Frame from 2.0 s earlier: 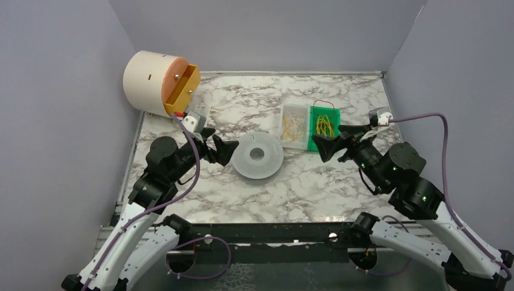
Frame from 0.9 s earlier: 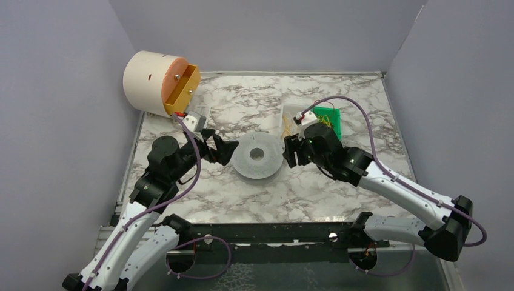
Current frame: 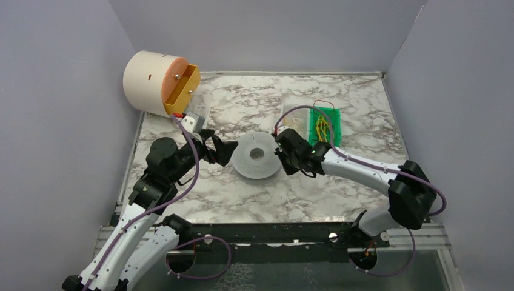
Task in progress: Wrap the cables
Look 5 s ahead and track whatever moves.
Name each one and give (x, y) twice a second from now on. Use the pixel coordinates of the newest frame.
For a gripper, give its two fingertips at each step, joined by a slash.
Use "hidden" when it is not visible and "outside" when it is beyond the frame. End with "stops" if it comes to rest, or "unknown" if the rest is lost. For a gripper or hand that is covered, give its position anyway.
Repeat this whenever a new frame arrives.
grey plastic spool: (257, 156) (251, 152) (246, 149) stops
robot's right gripper: (285, 168)/(286, 167) (274, 169)/(274, 169) (269, 161)/(271, 160) (279, 142)/(290, 137) (299, 120)/(313, 119) (301, 123)/(313, 123) (304, 124)/(311, 124) (304, 123)/(308, 123) (297, 118)/(306, 118) (305, 109)/(315, 109) (314, 107)/(322, 107)

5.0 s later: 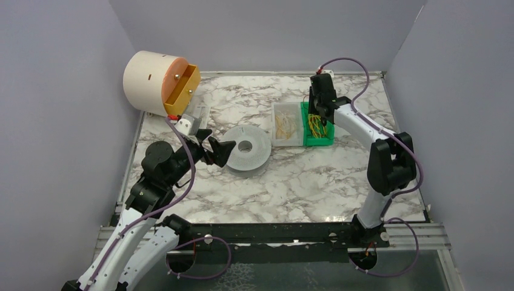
yellow cable: (318, 126) (318, 126) (318, 126) (318, 126) (317, 125) (318, 121) (321, 89) (318, 105) (304, 133) (300, 166) (296, 175)
robot's left gripper: (213, 130)/(235, 141) (214, 130)/(235, 141) (214, 131)/(236, 142) (214, 131)/(236, 142) (214, 131)/(236, 142) (214, 131)/(236, 142) (214, 131)/(236, 142) (215, 131)/(237, 143) (236, 142)/(252, 157) (258, 153)/(264, 171) (273, 170)/(276, 189)
robot's right gripper: (314, 107)/(322, 107) (316, 114)/(323, 114) (319, 117)/(323, 117) (321, 117)/(321, 117) (320, 113)/(320, 113) (327, 94)/(327, 94) (338, 67)/(338, 67) (334, 72)/(334, 72) (323, 100)/(323, 100) (313, 136)/(313, 136) (308, 148)/(308, 148)

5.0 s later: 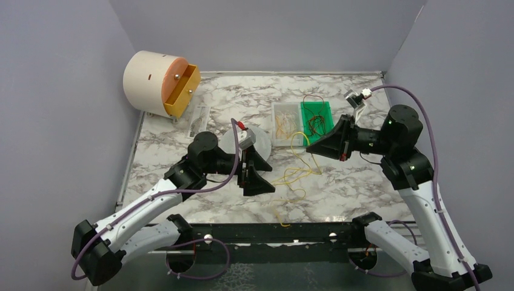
yellow cable: (296, 175) (298, 170) (302, 165) (307, 159) (304, 182) (302, 184) (300, 184) (295, 184) (292, 182) (292, 184) (294, 187)
robot's left gripper: (273, 170)/(276, 189) (282, 182)/(284, 197) (287, 198)/(287, 198) (283, 204)/(283, 204) (286, 200)/(286, 200) (287, 200)/(287, 200) (286, 203)/(286, 203) (286, 209)/(286, 209) (287, 208)/(287, 208) (286, 204)/(286, 207) (264, 159)/(273, 178)
robot's right gripper: (308, 148)/(308, 148) (306, 148)/(306, 148) (308, 147)/(308, 147) (320, 132)/(321, 131) (311, 149)/(320, 147) (306, 167)/(310, 158) (306, 181)/(303, 169) (296, 191)/(292, 179) (289, 200)/(285, 191) (288, 194)/(288, 194) (289, 178)/(289, 178)

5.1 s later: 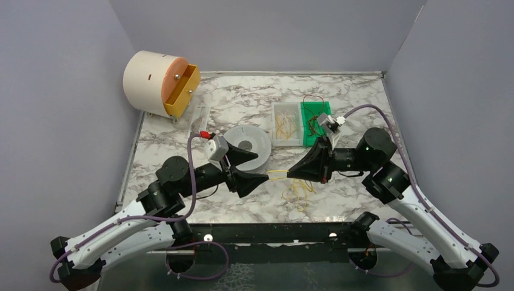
robot's left gripper: (259, 156)/(269, 176) (265, 151)/(274, 171) (274, 147)/(281, 167) (283, 150)/(285, 162) (280, 163)/(280, 163) (281, 176)/(281, 176) (286, 188)/(286, 188) (283, 197)/(283, 197) (278, 187)/(280, 197) (265, 166)/(272, 179) (264, 159)/(272, 176)
robot's right gripper: (288, 174)/(288, 174) (284, 154)/(284, 154) (283, 147)/(283, 147) (281, 150)/(281, 150) (283, 152)/(283, 152) (287, 147)/(287, 147) (281, 147)/(281, 147) (279, 153)/(279, 153) (283, 153)/(283, 153) (288, 143)/(288, 143) (283, 152)/(283, 152)

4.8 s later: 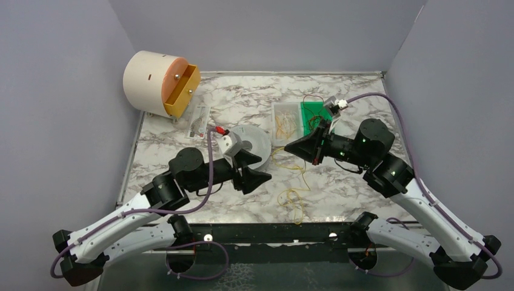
yellow cable: (292, 185) (292, 188) (290, 193) (285, 200) (283, 204) (282, 206) (282, 203) (282, 198) (285, 188) (290, 179) (299, 176)
robot's left gripper: (263, 161)/(272, 176) (270, 159)/(277, 175) (279, 182)/(279, 182) (275, 188)/(275, 188) (268, 201)/(268, 201) (269, 203)/(269, 203) (272, 197)/(272, 197) (268, 187)/(271, 190) (256, 165)/(268, 173) (241, 148)/(258, 158) (240, 147)/(257, 158)
robot's right gripper: (286, 147)/(286, 147) (282, 157)/(282, 157) (288, 163)/(288, 163) (288, 176)/(287, 164) (283, 185)/(281, 172) (272, 194)/(269, 182) (274, 180)/(274, 178) (279, 166)/(279, 166) (292, 148)/(292, 148) (313, 144)/(313, 144) (325, 147)/(325, 147)

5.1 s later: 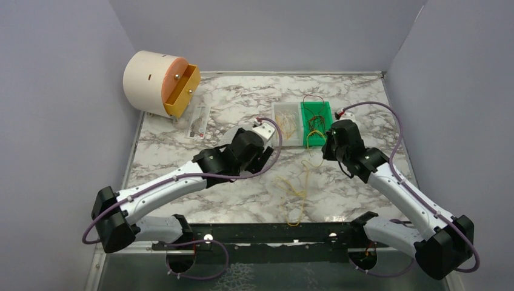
grey plastic spool: (246, 149) (246, 149) (245, 148) (242, 145) (243, 144) (247, 148) (253, 166) (255, 175) (255, 173) stops
yellow cable: (300, 176) (302, 177) (301, 180) (301, 181) (301, 180) (300, 177) (296, 176) (292, 180) (288, 187) (286, 187) (284, 187)
robot's left gripper: (244, 148)/(260, 160) (251, 153)/(265, 164) (253, 154)/(263, 162) (254, 153)/(256, 155) (254, 143)/(254, 143) (250, 145)/(250, 145) (250, 154)/(250, 154) (250, 162)/(250, 162) (246, 163)/(249, 163) (240, 162)/(247, 164) (237, 160)/(248, 163)
robot's right gripper: (324, 149)/(324, 149) (322, 152)/(322, 152) (322, 156)/(322, 156) (322, 156)/(322, 156) (321, 156)/(321, 156) (316, 149)/(316, 149) (309, 150)/(309, 150) (301, 154)/(301, 154) (286, 168)/(286, 168) (279, 166)/(279, 166) (273, 162)/(273, 162)

